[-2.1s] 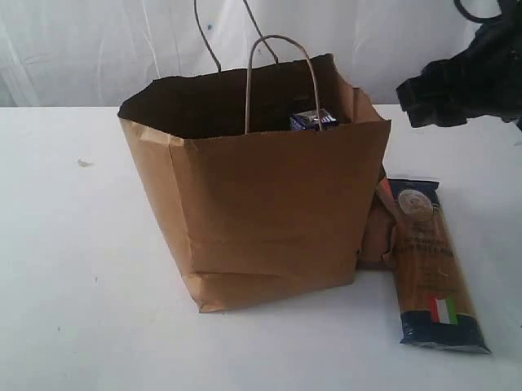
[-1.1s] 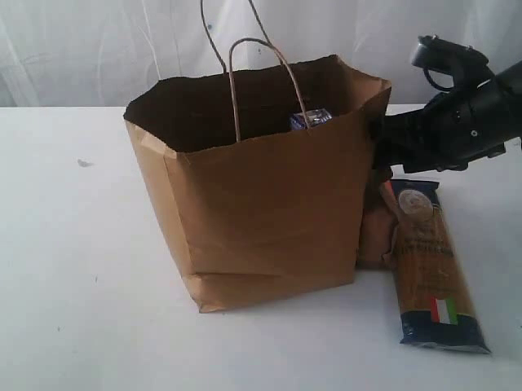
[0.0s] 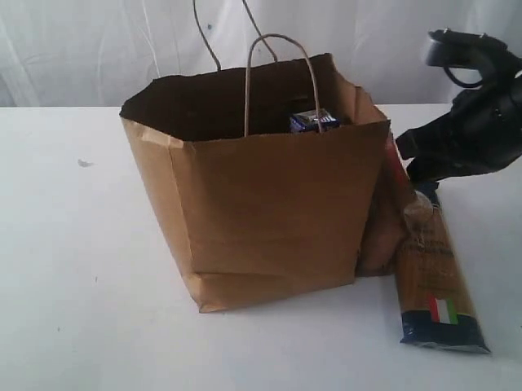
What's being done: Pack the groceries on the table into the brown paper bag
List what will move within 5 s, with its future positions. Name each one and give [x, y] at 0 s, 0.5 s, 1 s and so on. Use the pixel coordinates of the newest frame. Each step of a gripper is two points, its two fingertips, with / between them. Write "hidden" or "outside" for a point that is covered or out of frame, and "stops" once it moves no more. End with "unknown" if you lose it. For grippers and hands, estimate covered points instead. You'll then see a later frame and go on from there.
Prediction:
brown pouch with orange label: [374, 208] [367, 209] [367, 209] [367, 209] [377, 186] [399, 156] [434, 94] [425, 10] [364, 3] [296, 0] [254, 12]
black robot gripper: [409, 175]/[398, 147] [408, 155]/[408, 123] [386, 159]/[389, 127] [364, 172]/[363, 144] [368, 158]/[365, 135] [392, 138]/[385, 118] [451, 71]/[441, 55] outside outside outside outside

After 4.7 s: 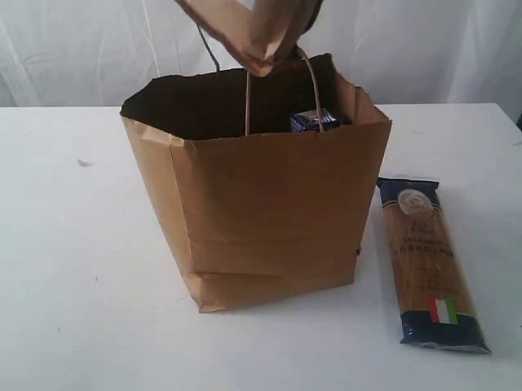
brown pouch with orange label: [261, 0] [248, 23] [236, 45] [225, 68] [219, 90] [233, 102] [215, 108] [224, 108] [224, 111] [220, 111] [216, 111]
black robot gripper: outside outside outside [234, 28]/[225, 14] [224, 62]/[215, 44] [239, 76]/[229, 57] [218, 89]/[210, 70] [234, 92]/[225, 73] [217, 116]/[182, 94] [200, 108]/[165, 79] outside

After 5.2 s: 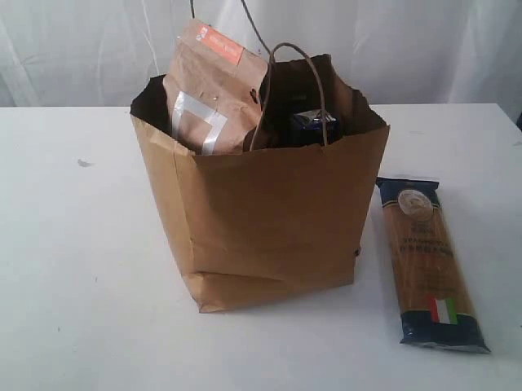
black robot gripper: outside outside [519, 234]/[485, 198] [512, 241]/[479, 208] [502, 254]/[470, 224] [473, 247]/[444, 234] [475, 215]/[408, 211] [469, 210]/[398, 214] [457, 205]/[386, 211] [443, 210]/[379, 214] [432, 212]/[391, 216]

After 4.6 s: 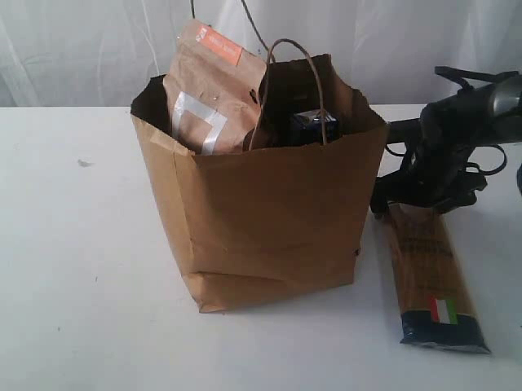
brown pouch with orange label: [214, 112] [214, 112] [214, 112] [214, 112] [214, 112] [213, 112] [207, 114] [201, 117] [196, 119] stops
spaghetti packet: [429, 265] [431, 266] [440, 258] [450, 208] [465, 115] [471, 31] [412, 26] [353, 20] [315, 29] [314, 48] [313, 76]
black robot gripper: [440, 211]/[378, 215] [430, 213]/[394, 217] [435, 196]/[409, 199] [455, 139]/[431, 140] outside outside outside outside outside outside outside

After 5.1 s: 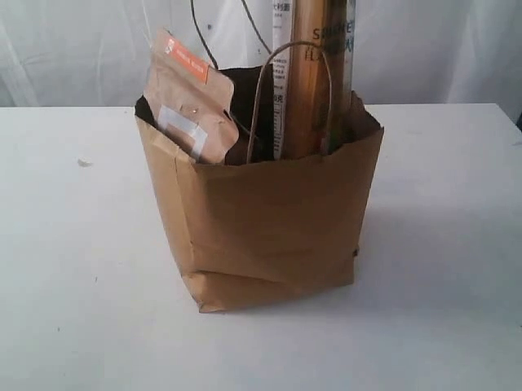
brown pouch with orange label: [192, 121] [190, 122] [184, 125] [184, 126] [183, 128] [187, 129] [198, 130] [200, 132] [203, 135] stops
spaghetti packet: [312, 83] [310, 115] [297, 136] [300, 143] [303, 150] [307, 154] [311, 153] [310, 157] [309, 167] [311, 174] [312, 177]
black robot gripper: outside [323, 11]/[287, 11] [299, 45]/[267, 45] [314, 56]/[283, 55] [329, 68]/[300, 65] [338, 76]/[311, 73] [341, 79]/[314, 75] [335, 86]/[308, 85] [336, 101]/[308, 101] [345, 61]/[312, 56] outside

